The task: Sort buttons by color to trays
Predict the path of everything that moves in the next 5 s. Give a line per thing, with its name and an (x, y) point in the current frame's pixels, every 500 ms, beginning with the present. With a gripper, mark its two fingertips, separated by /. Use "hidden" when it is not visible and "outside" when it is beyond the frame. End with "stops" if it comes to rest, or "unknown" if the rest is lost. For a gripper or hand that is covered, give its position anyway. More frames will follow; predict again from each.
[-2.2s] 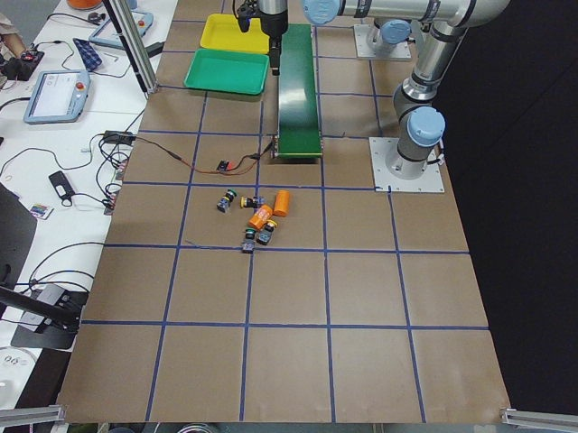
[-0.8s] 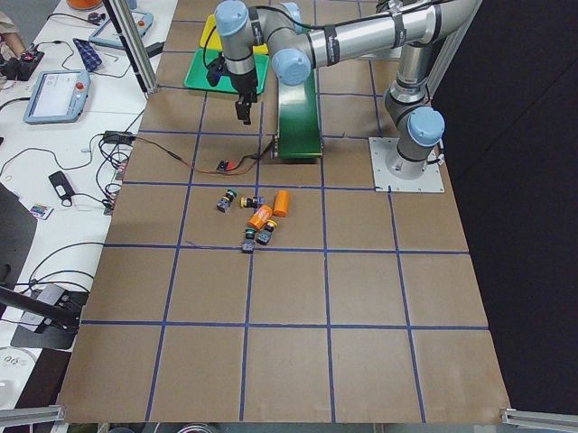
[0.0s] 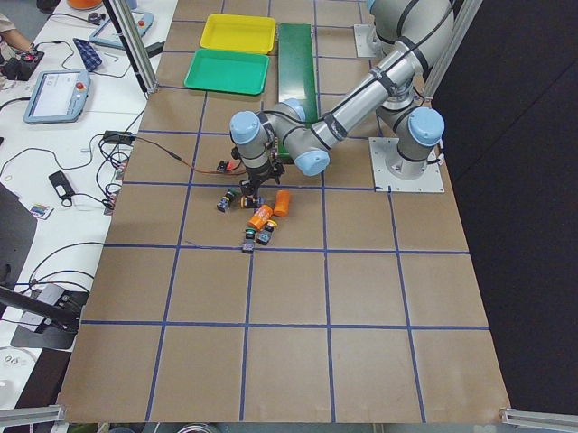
plain orange cylinder: (282, 203) (283, 204) (284, 204) (284, 204) (284, 204) (284, 204) (282, 189) (278, 169) (286, 153) (296, 138) (300, 130)
robot's left gripper: (257, 197)/(278, 183) (264, 201)/(287, 193) (265, 199)/(288, 192) (270, 199)/(293, 190) (274, 203)/(296, 194) (275, 203)/(297, 193) (275, 197)/(288, 192) (271, 171)/(284, 166) (282, 126)/(295, 122) (293, 126)/(305, 122) (281, 126)/(303, 119)

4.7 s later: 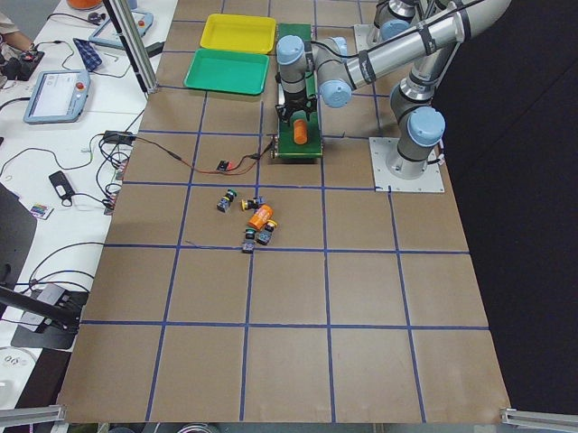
plain orange cylinder: (300, 132) (300, 128) (301, 125) (302, 122) (301, 119) (301, 116) (301, 113) (301, 110) (301, 106) (301, 103) (300, 100)
orange cylinder with white print: (260, 216) (260, 216) (260, 216) (260, 216) (260, 217) (259, 217) (258, 217) (267, 191) (275, 163) (284, 135) (291, 131)
robot's left gripper: (292, 125)/(307, 121) (271, 134)/(294, 127) (245, 168)/(271, 165) (240, 202)/(266, 204) (245, 214)/(270, 216) (247, 217)/(271, 218) (252, 216)/(266, 216) (257, 203)/(271, 201) (265, 163)/(280, 162) (280, 135)/(293, 133) (284, 133)/(297, 130)

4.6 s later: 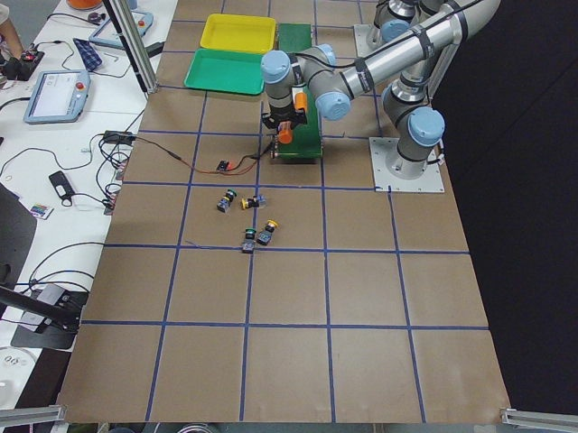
plain orange cylinder: (301, 103) (300, 100) (300, 98) (300, 95) hidden hidden (300, 86) (299, 83) (299, 81) hidden (299, 77)
orange cylinder with white print: (285, 132) (292, 131) (298, 131) (304, 130) hidden hidden (304, 120) (304, 117) (303, 115) hidden (303, 108)
yellow-capped push button: (253, 202) (253, 202) (253, 202) (253, 202) (253, 202) (253, 202) (253, 202) (253, 202) (255, 192) (264, 154) (291, 127)
robot's left gripper: (280, 133)/(294, 131) (285, 133)/(298, 131) (285, 133)/(304, 129) (262, 131)/(285, 121) (245, 162)/(260, 144) (250, 197)/(255, 176) (259, 211)/(259, 190) (262, 207)/(258, 187) (262, 199)/(261, 192) (272, 154)/(272, 146) (299, 131)/(299, 124)

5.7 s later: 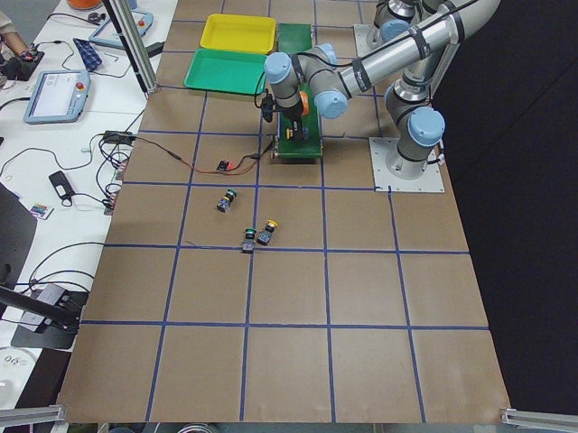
plain orange cylinder: hidden hidden (299, 65) (299, 64) (298, 61) (298, 58) (298, 55) (298, 53) (298, 50) (298, 47) (298, 44)
orange cylinder with white print: (303, 104) (301, 100) (299, 97) (298, 94) (298, 91) (298, 88) (298, 85) (298, 81) hidden hidden hidden
yellow-capped push button: (297, 133) hidden hidden hidden (297, 118) hidden hidden hidden hidden hidden (296, 98)
green-capped push button: (227, 200) (227, 200) (227, 200) (227, 200) (227, 200) (231, 191) (237, 175) (244, 160) (257, 148) (275, 141) (292, 133)
robot's left gripper: (301, 138)/(300, 124) (260, 142)/(258, 122) (214, 182)/(211, 161) (214, 208)/(210, 186) (221, 214)/(215, 193) (229, 214)/(223, 194) (229, 209)/(226, 198) (242, 178)/(241, 171) (264, 138)/(265, 131) (291, 137)/(292, 130) (291, 139)/(292, 127)
robot's right gripper: outside outside outside outside outside outside (303, 1)/outside (300, 4)/outside stops

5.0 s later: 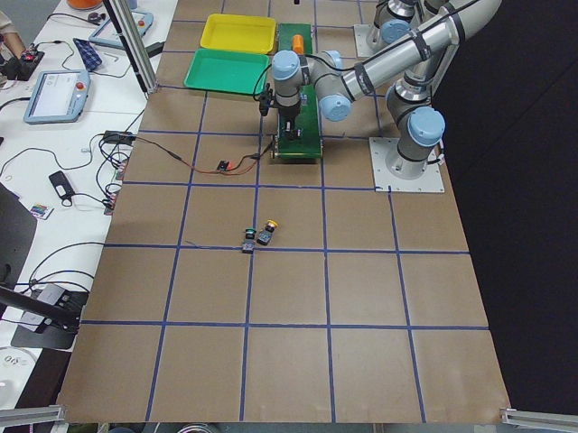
plain orange cylinder: (298, 44) (298, 42) (297, 39) (297, 37) (297, 35) (297, 32) (297, 30) (297, 27) (297, 25) hidden hidden
orange cylinder with white print: hidden hidden hidden (297, 65) (297, 62) (297, 59) (297, 57) (297, 54) (297, 51) hidden hidden
yellow-capped push button: (296, 98) (296, 95) (296, 92) (295, 89) (295, 87) (295, 84) (295, 81) (295, 78) (295, 75) hidden hidden
green-capped push button: (292, 133) (291, 130) (291, 126) (291, 122) (291, 119) (291, 115) (291, 114) hidden hidden hidden hidden
yellow-capped push button: (267, 232) (267, 232) (267, 232) (267, 232) (267, 232) (267, 232) (268, 220) (270, 194) (272, 169) (282, 153) (292, 136)
robot's left gripper: (291, 139)/(293, 127) (269, 151)/(270, 131) (255, 203)/(251, 181) (261, 239)/(253, 217) (263, 246)/(255, 225) (271, 241)/(264, 225) (273, 238)/(266, 223) (273, 225)/(269, 215) (273, 176)/(274, 166) (289, 135)/(293, 127) (297, 135)/(301, 127)
robot's right gripper: (298, 5)/outside (298, 5)/outside (298, 5)/outside (297, 5)/outside (297, 8)/outside (296, 9)/outside (293, 11)/(296, 1) (295, 17)/(297, 7) (295, 26)/(297, 14) (293, 38)/(295, 26) (296, 56)/(298, 44)

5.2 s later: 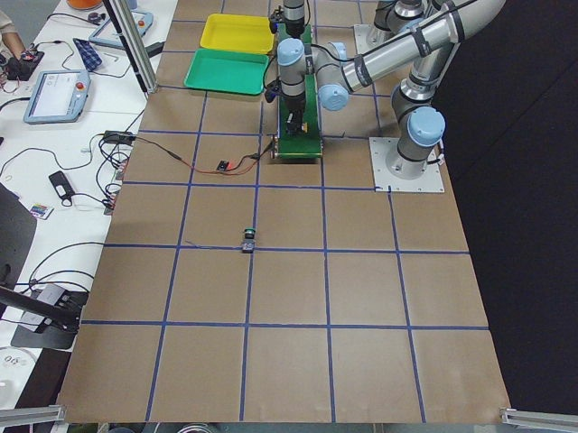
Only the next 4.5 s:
orange cylinder with white print: hidden hidden (297, 40) (297, 38) (297, 36) (296, 33) (296, 31) (295, 29) stops
yellow-capped push button: hidden hidden (294, 60) (284, 50) (265, 33) (247, 16) (248, 26) (249, 33) stops
yellow-capped push button: (297, 128) hidden hidden hidden hidden (296, 114) (296, 111) (296, 109) hidden hidden
green-capped push button: (248, 240) (248, 240) (248, 240) (248, 240) (248, 240) (248, 240) (249, 239) (253, 225) (259, 186) (266, 147)
robot's left gripper: (297, 133)/(300, 126) (289, 132)/(298, 117) (260, 146)/(266, 127) (233, 197)/(239, 175) (227, 233)/(245, 215) (234, 251)/(257, 236) (239, 251)/(260, 238) (247, 243)/(258, 236) (244, 210)/(252, 201) (266, 155)/(267, 145)
robot's right gripper: (298, 66)/(299, 53) (303, 74)/(304, 60) (298, 71)/(299, 64) (284, 53)/(285, 48) (257, 20)/(259, 16) (250, 22)/(252, 17) (250, 26)/(254, 18) (254, 25)/(259, 13) (278, 41)/(281, 29) (291, 60)/(293, 50)

